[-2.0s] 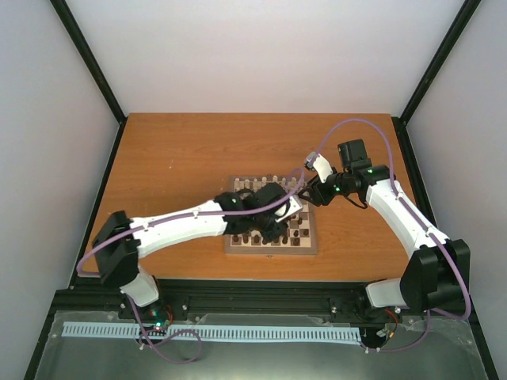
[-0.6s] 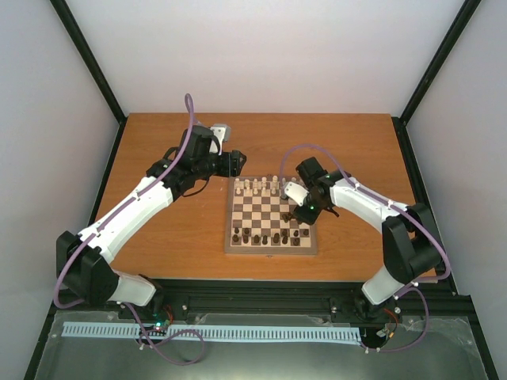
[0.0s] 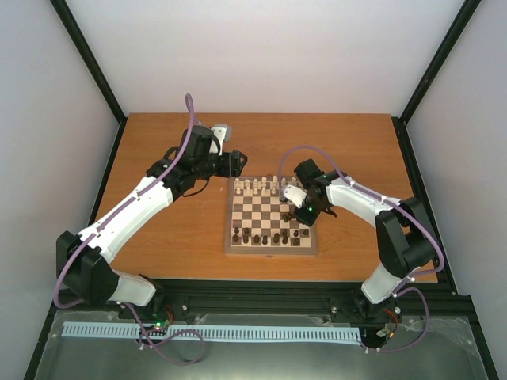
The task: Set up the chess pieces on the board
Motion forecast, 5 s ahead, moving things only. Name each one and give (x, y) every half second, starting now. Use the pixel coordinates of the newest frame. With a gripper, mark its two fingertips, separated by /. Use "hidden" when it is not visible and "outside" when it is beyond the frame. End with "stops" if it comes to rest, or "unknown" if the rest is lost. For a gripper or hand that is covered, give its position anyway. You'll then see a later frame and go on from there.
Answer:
dark pawn: (299, 221) (290, 225) (280, 229) (276, 231) stops
robot's right gripper: (299, 220)/(301, 218) (290, 216)/(291, 214) (276, 227)/(277, 225) (274, 231)/(275, 229) (273, 232)/(275, 227) (286, 212)/(290, 206) (290, 208)/(294, 203) (291, 212)/(295, 206) (293, 216)/(298, 210) (296, 209)/(298, 205) (288, 202)/(291, 199)

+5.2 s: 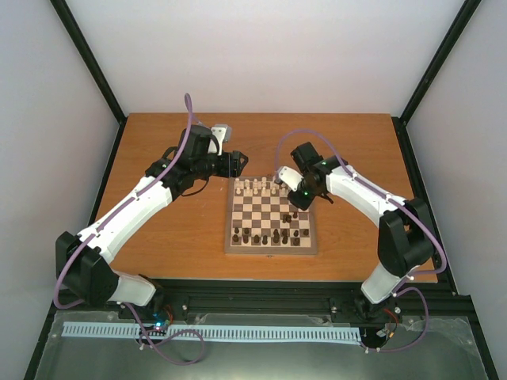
dark pawn: (295, 215) (295, 215) (295, 213) hidden (269, 228) (266, 232) stops
robot's right gripper: (292, 203)/(296, 199) (293, 214)/(297, 208) (296, 213)/(297, 211) (279, 211)/(280, 210) (270, 228)/(271, 226) (267, 232)/(267, 230) (266, 232)/(267, 230) (265, 232)/(268, 224) (284, 214)/(290, 205) (286, 218)/(291, 210) (289, 217)/(291, 214)

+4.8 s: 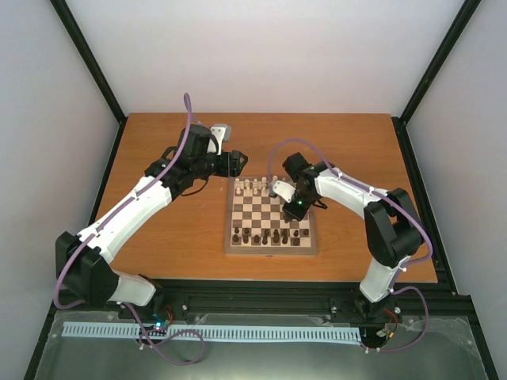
dark rook: (288, 218) (291, 214) (298, 225) (306, 235) stops
robot's left gripper: (227, 157)/(247, 159) (227, 157)/(247, 159) (227, 157)/(247, 159) (227, 157)/(247, 159) (227, 157)/(247, 159) (227, 157)/(247, 159) (228, 157)/(247, 159) (257, 182)/(270, 186) (272, 203)/(282, 209) (274, 217)/(283, 223) (276, 222)/(283, 226)
robot's right gripper: (288, 217)/(291, 214) (290, 212)/(292, 209) (299, 208)/(300, 205) (312, 239)/(313, 236) (306, 241)/(308, 237) (304, 241)/(306, 236) (303, 234)/(307, 222) (322, 196)/(331, 188) stops

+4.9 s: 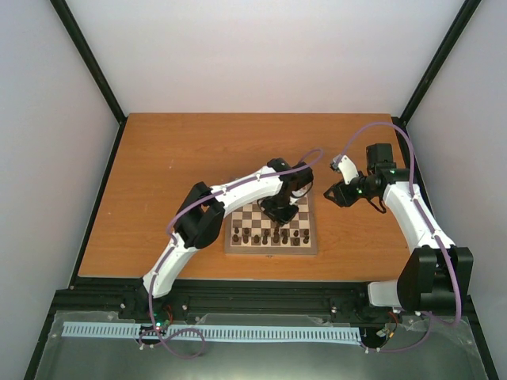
robot's left gripper: (275, 222)/(283, 227) (275, 223)/(283, 228) (278, 226)/(282, 229) (277, 223)/(279, 224) (286, 214)/(288, 216) (289, 214)/(293, 218) (290, 206)/(297, 213) (286, 210)/(293, 216) (284, 215)/(292, 221) (288, 217)/(291, 219) (276, 212)/(279, 214)

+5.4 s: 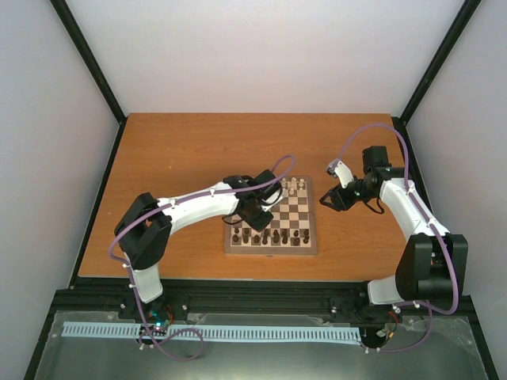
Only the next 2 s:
robot's left gripper: (259, 221)/(261, 223) (256, 227)/(259, 230) (256, 229)/(259, 231) (254, 227)/(260, 233) (239, 194)/(249, 201)

